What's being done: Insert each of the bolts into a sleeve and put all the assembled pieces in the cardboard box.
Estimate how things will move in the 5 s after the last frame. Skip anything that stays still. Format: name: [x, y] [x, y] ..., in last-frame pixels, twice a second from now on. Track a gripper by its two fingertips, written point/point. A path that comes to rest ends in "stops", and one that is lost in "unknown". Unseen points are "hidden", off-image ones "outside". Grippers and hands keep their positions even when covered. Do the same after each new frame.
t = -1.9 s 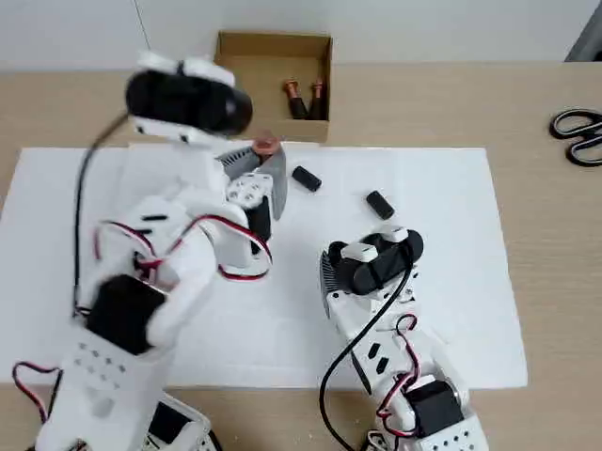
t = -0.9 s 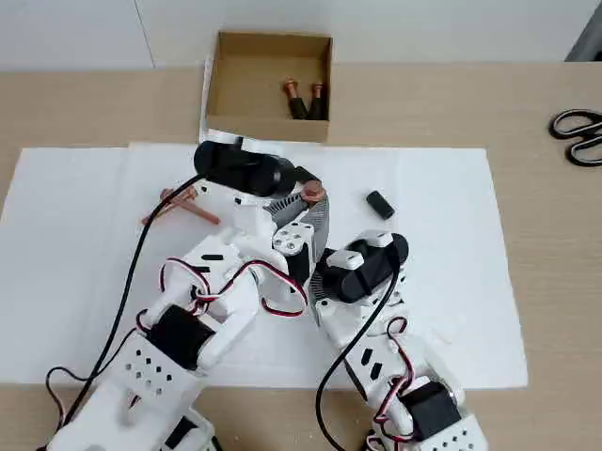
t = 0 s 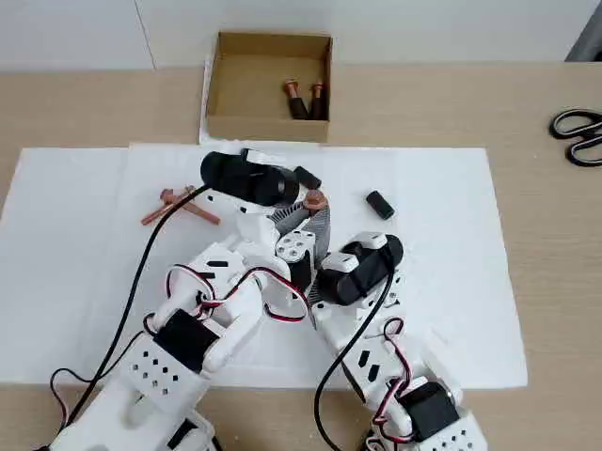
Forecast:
copper bolt: [315, 203] [316, 224] [319, 234] [321, 245] [319, 256] [341, 253] [357, 206] hidden hidden hidden hidden
left gripper: [309, 205]/[326, 207] [309, 224]/[328, 226] [311, 234]/[330, 241] [311, 241]/[331, 256] [301, 237]/[329, 274] [196, 214]/[241, 231] [152, 215]/[206, 220] [146, 216]/[201, 219] stops
right gripper: [309, 268]/[331, 258] [309, 268]/[331, 258] [309, 268]/[332, 258] [309, 268]/[332, 258] [309, 268]/[331, 258] [330, 261]/[352, 254] [344, 218]/[367, 211] [308, 102]/[328, 95] [258, 81]/[277, 74] [245, 98]/[268, 87] [276, 94]/[301, 85]

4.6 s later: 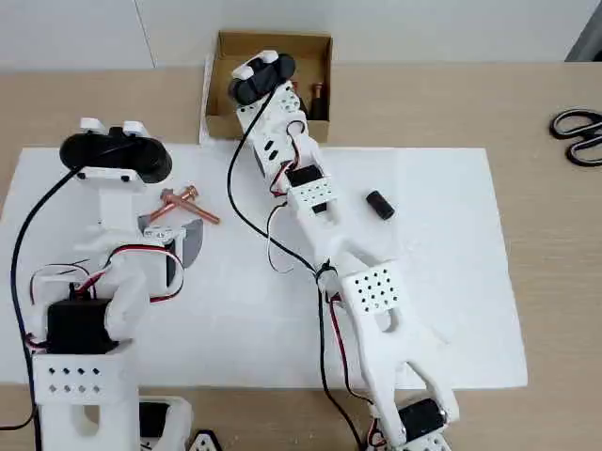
right gripper: [245, 101]/[268, 90] [284, 93]/[309, 84] [323, 84]/[350, 78] [362, 75]/[391, 72] [375, 98]/[403, 96] [371, 148]/[402, 146] [369, 204]/[400, 201] [363, 206]/[395, 202] [359, 207]/[391, 202] stops

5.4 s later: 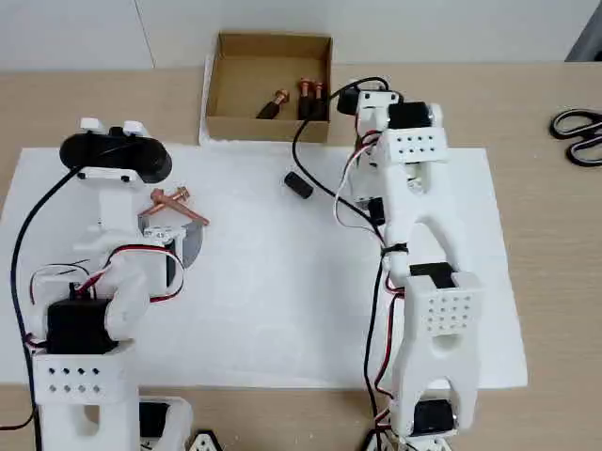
black sleeve: [377, 211] [360, 233] [360, 238] [359, 238] [366, 237] [383, 231] [394, 227] stops
left gripper: [147, 217]/[201, 220] [147, 217]/[201, 220] [147, 217]/[201, 220] [147, 217]/[201, 220] [148, 214]/[202, 217] [151, 208]/[203, 210] [159, 214]/[200, 213] [167, 225]/[194, 216] [166, 217]/[192, 200] [169, 219]/[190, 200] [175, 225]/[191, 213]
right gripper: [364, 208]/[388, 206] [347, 222]/[374, 221] [346, 226]/[373, 224] [345, 229]/[371, 227] [353, 229]/[377, 227] [371, 224]/[395, 222] [382, 221]/[405, 220] stops

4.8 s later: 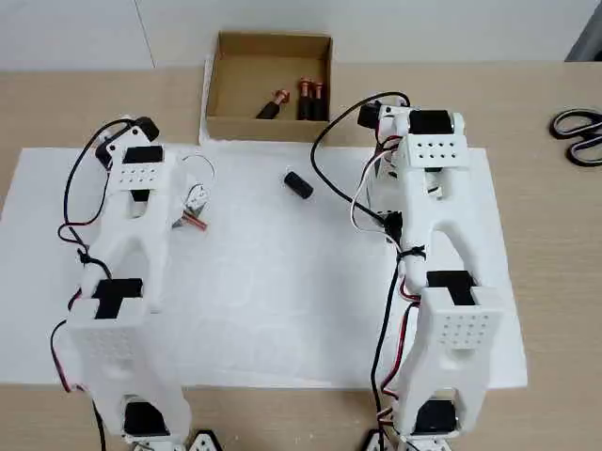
copper bolt: [181, 212] [180, 210] [173, 196] [186, 229] [184, 247] [183, 262] [184, 259] [182, 252] [168, 227] [154, 201] [149, 181]
left gripper: [175, 225]/[192, 209] [174, 220]/[188, 213] [168, 202]/[183, 198] [175, 219]/[191, 223] [175, 238]/[193, 244] [175, 253]/[194, 260] [177, 247]/[195, 254] [176, 240]/[194, 246] [161, 220]/[180, 224] [146, 201]/[166, 202] [142, 186]/[162, 185]
right gripper: [382, 221]/[405, 220] [382, 221]/[405, 220] [382, 221]/[405, 220] [382, 221]/[405, 220] [382, 221]/[405, 220] [382, 221]/[405, 220] [382, 221]/[405, 220] [382, 218]/[406, 217] [385, 202]/[409, 200] [387, 186]/[412, 184] [384, 184]/[409, 181]

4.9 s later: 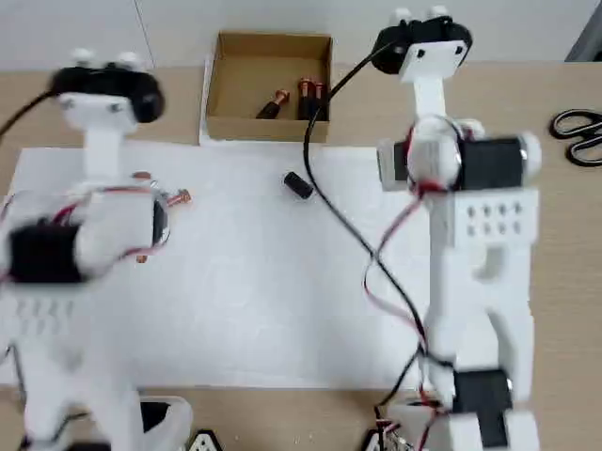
copper bolt: [142, 180] [178, 184] [214, 187] [249, 190] [283, 193] [301, 201] [308, 210] [309, 223] [309, 235] [310, 247] [313, 259]
black sleeve: hidden hidden [359, 262] [341, 264] [324, 265] [319, 266] [322, 267] hidden hidden hidden [313, 272]
left gripper: [134, 186]/[155, 185] [171, 188]/[191, 186] [206, 190]/[227, 188] [241, 193]/[261, 192] [275, 196]/[296, 196] [293, 203]/[313, 204] [300, 213]/[320, 214] [301, 225]/[321, 228] [302, 236]/[322, 242] [303, 247]/[323, 256] [291, 251]/[323, 280]
right gripper: [388, 174]/[414, 171] [366, 226]/[391, 220] [345, 268]/[370, 259] [328, 269]/[353, 259] [311, 269]/[335, 260] [306, 270]/[330, 261] [309, 272]/[332, 262] [307, 272]/[331, 262] stops

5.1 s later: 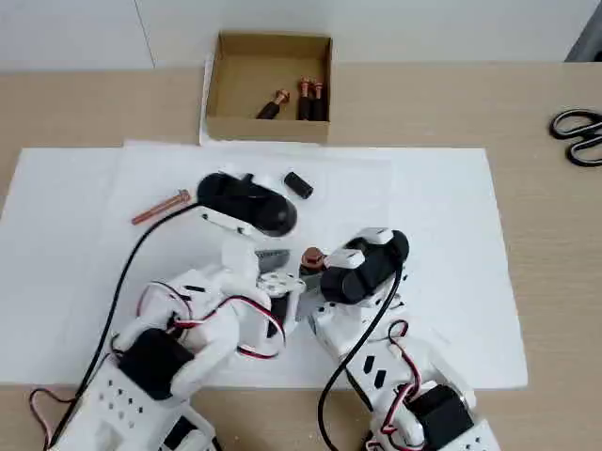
copper bolt: [273, 105] [273, 105] [273, 105] [273, 105] [273, 105] [273, 105] hidden hidden [277, 100] hidden [289, 103]
black sleeve: [268, 112] [268, 112] [268, 112] [268, 112] [268, 112] [268, 112] [268, 112] [268, 112] hidden hidden [287, 111]
copper bolt: [313, 261] [352, 245] hidden hidden hidden hidden hidden hidden [248, 98] [259, 101] [273, 103]
black sleeve: [313, 272] [352, 256] hidden hidden hidden hidden hidden hidden [245, 103] [256, 106] [269, 110]
left gripper: [289, 252]/[324, 285] [172, 252]/[225, 255] [166, 254]/[220, 256] [160, 256]/[215, 257] stops
right gripper: [303, 272]/[326, 263] [340, 254]/[363, 248] [322, 180]/[344, 175] [304, 106]/[325, 102] [292, 80]/[312, 75] [284, 86]/[304, 81] [275, 95]/[296, 89] [270, 89]/[298, 84] [275, 85]/[305, 79] [290, 108]/[322, 101] [301, 143]/[333, 136]

